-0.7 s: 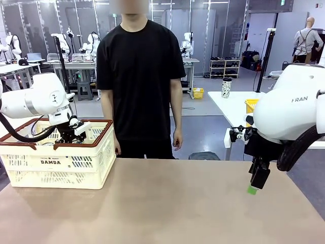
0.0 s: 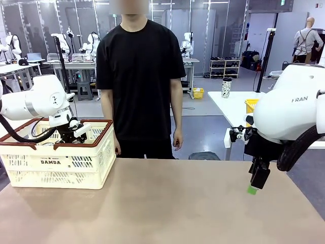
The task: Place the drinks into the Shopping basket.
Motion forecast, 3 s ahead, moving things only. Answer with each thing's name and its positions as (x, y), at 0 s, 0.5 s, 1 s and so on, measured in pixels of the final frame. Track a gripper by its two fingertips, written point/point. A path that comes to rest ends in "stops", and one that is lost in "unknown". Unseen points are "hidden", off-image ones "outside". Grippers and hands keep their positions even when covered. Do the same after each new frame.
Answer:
robot's left gripper: (73, 157)/(83, 150) (70, 158)/(85, 148) (69, 152)/(84, 141) (68, 144)/(84, 132) (67, 136)/(83, 124) stops

